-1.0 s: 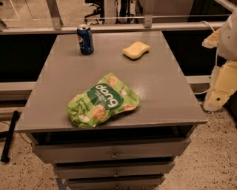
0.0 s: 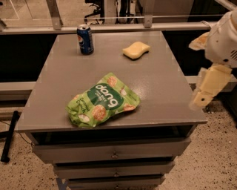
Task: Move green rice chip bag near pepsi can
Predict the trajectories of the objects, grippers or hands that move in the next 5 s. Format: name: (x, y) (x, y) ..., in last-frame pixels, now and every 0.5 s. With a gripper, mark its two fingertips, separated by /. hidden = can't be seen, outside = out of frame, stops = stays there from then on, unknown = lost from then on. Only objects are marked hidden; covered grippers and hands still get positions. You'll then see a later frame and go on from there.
green rice chip bag: (103, 101) (103, 101) (103, 101) (102, 101) (101, 101) (101, 99) (102, 96) (109, 80) (110, 77) (103, 74) (96, 69)
robot gripper: (189, 46)/(193, 108) (160, 57)/(164, 115) (132, 67)/(135, 122) (109, 77)/(111, 124) (98, 86)/(98, 115) (97, 86)/(97, 108) (98, 84)/(98, 95) (103, 65)/(102, 72) (103, 62)/(102, 68) (97, 60)/(96, 65) (92, 55)/(91, 60)

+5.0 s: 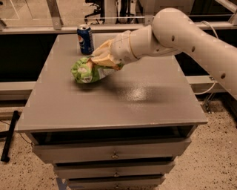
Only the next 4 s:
green rice chip bag: (96, 69) (93, 63) (91, 57) (93, 54) (95, 53) (95, 54) stops
robot gripper: (92, 55)/(91, 60) (90, 50)/(89, 54) (90, 45)/(89, 49) (92, 41)/(91, 45) (94, 40)/(93, 44) (94, 40)/(94, 48) (95, 37)/(95, 58) (100, 28)/(100, 64) (112, 20)/(114, 65)

